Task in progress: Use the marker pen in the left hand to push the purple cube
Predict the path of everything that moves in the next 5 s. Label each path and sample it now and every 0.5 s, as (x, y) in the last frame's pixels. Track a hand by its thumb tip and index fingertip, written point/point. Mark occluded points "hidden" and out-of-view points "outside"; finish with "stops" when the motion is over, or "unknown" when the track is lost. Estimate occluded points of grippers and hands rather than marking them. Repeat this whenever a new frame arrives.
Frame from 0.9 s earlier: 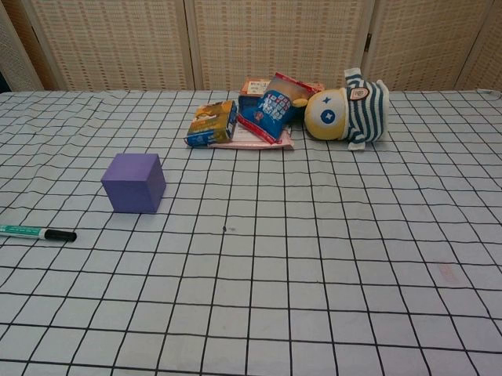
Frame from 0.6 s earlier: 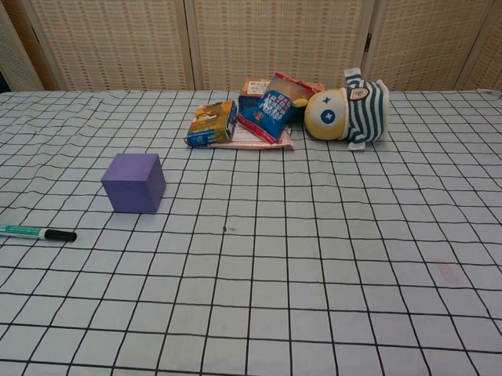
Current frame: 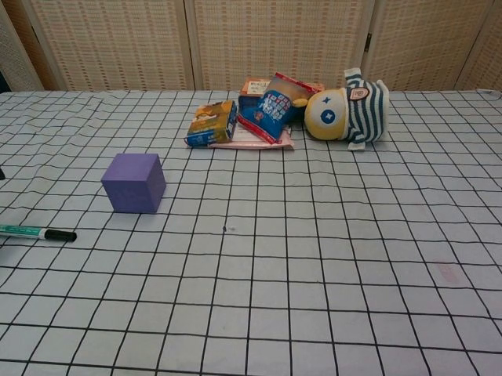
green marker pen with black cap: (30, 232) (30, 232) (30, 232) (30, 232) (30, 231) (29, 193) (36, 162) (53, 163) (75, 168) (103, 173) (139, 182)
purple cube: (135, 183) (135, 183) (135, 183) (135, 183) (135, 183) (135, 183) (135, 183) (136, 183) (143, 183) (165, 186) (203, 193)
five-fingered robot hand: (0, 213)/(3, 177) (2, 234)/(28, 214) (13, 237)/(34, 221) (11, 236)/(27, 224) (10, 236)/(23, 224) (10, 202)/(21, 189) (19, 171)/(28, 158) (36, 169)/(47, 158) (57, 174)/(69, 163) (85, 178)/(96, 167) (119, 185)/(130, 175)

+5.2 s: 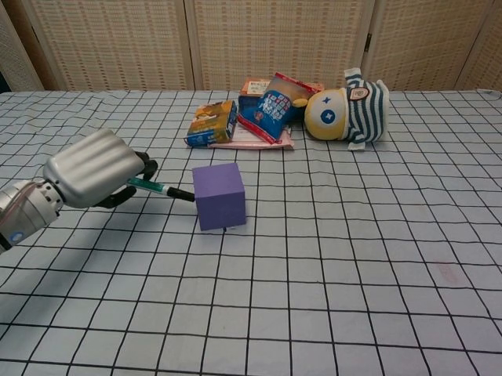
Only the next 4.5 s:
green marker pen with black cap: (155, 187) (192, 187) (209, 182) (235, 181) (259, 181) (233, 175) (95, 170) (55, 192) (52, 200) (52, 200)
purple cube: (220, 196) (256, 194) (274, 190) (298, 188) (319, 187) (324, 186) stops
five-fingered robot hand: (134, 189)/(145, 179) (171, 188)/(181, 178) (189, 183)/(198, 174) (214, 181)/(224, 172) (237, 182)/(247, 172) (210, 177)/(221, 166) (74, 175)/(85, 163) (35, 199)/(51, 180) (35, 213)/(69, 166) outside

